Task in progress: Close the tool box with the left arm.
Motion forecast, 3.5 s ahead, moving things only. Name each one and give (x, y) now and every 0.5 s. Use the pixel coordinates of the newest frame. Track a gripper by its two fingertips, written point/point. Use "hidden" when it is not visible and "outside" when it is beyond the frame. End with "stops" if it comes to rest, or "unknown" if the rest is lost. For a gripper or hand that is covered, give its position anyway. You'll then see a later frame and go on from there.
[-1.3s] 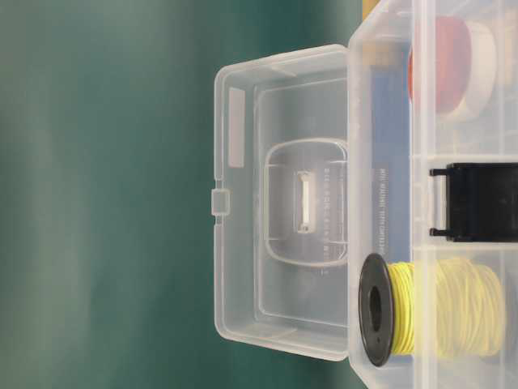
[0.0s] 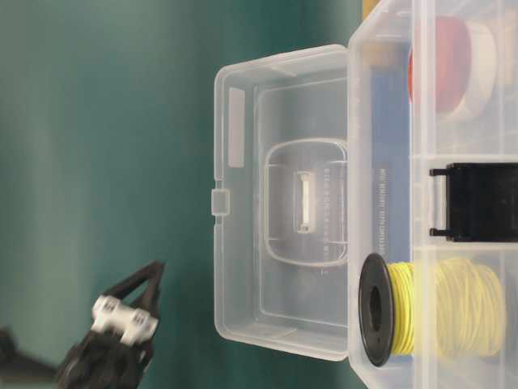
translucent plastic toolbox lid: (282, 203) (280, 202) (279, 202) (272, 202) (256, 201) (336, 198) (354, 197) (354, 197)
black robot gripper: (158, 262)/(163, 265) (185, 254)/(189, 258) (211, 246)/(215, 250) (217, 250)/(220, 256) (189, 275)/(193, 284) (218, 328)/(216, 358) (109, 370)/(114, 384) outside

